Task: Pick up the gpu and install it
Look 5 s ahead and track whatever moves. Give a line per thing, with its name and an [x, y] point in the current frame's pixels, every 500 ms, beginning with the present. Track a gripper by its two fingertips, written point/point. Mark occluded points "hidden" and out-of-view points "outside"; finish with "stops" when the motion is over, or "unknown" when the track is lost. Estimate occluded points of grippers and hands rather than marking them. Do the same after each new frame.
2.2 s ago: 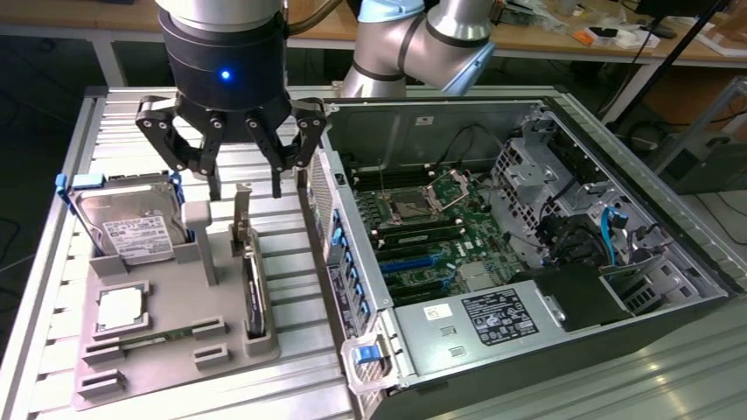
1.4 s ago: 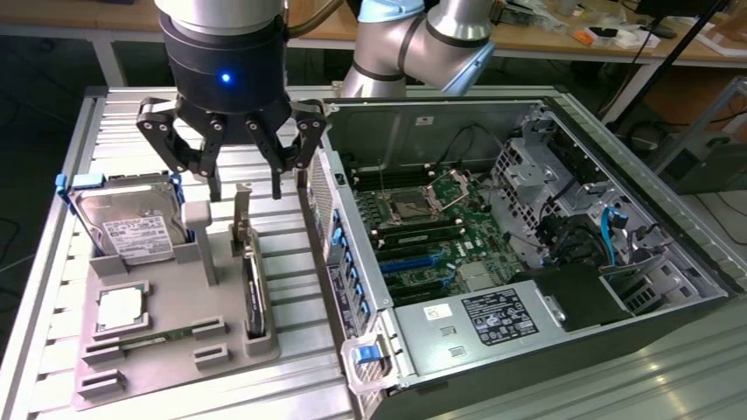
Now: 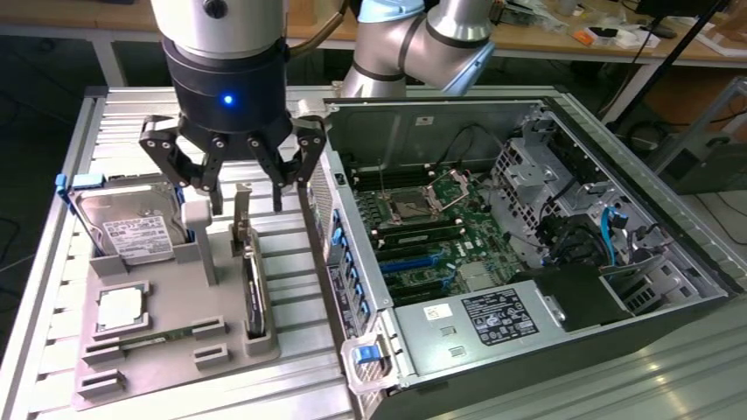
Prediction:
gripper: [275, 204]/[222, 207] [275, 210]/[222, 213] [276, 216]/[223, 219] [276, 224]/[224, 228] [277, 231]/[225, 234] [277, 237]/[226, 241] [277, 243]/[226, 247] [277, 248]/[227, 252] [278, 252]/[228, 257] [278, 257]/[229, 261] [278, 261]/[229, 266]

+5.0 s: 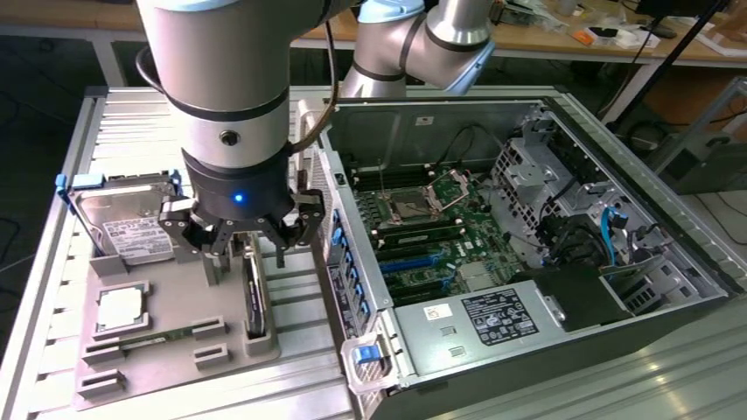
gripper: [278, 261]/[229, 266] [279, 275]/[232, 279] [279, 285]/[233, 290] [274, 276]/[231, 281] [273, 277]/[229, 281] [273, 277]/[229, 281] [270, 277]/[232, 281] stops

